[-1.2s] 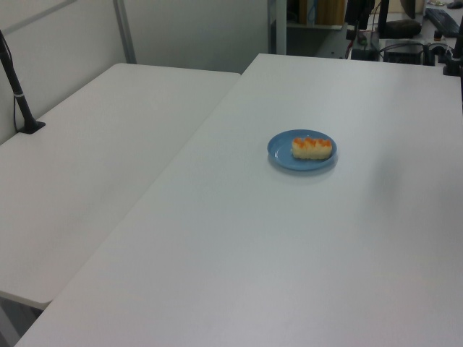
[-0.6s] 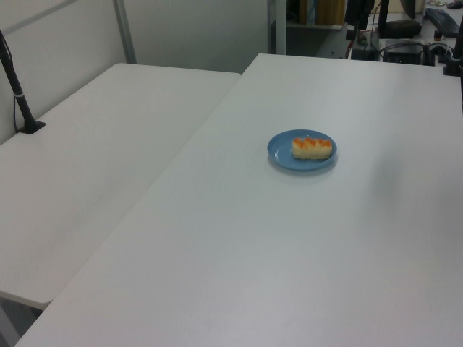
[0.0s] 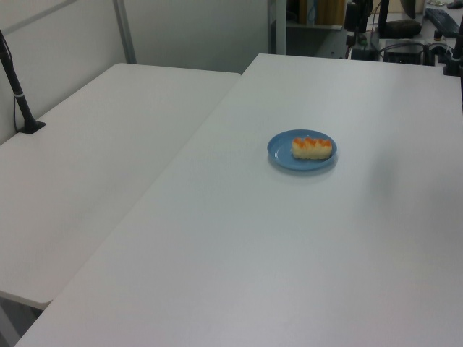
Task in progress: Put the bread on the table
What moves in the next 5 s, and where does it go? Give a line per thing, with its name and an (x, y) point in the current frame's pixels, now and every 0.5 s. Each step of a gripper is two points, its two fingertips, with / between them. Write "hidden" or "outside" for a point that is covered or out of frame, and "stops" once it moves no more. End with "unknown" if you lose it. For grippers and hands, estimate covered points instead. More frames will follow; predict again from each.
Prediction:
yellow bread with orange top: (312, 149) (312, 149) (312, 149) (312, 149) (307, 143) (293, 159) (287, 187) (287, 194) stops
gripper: (361, 34)/(351, 47) (345, 75)/(338, 89) (320, 115)/(314, 131) (313, 138)/(308, 154) (306, 150)/(303, 158) (288, 155)/(284, 164) (287, 191)/(280, 201) (285, 183)/(273, 201) (305, 120)/(290, 136) (349, 42)/(334, 53) (363, 28)/(356, 37)

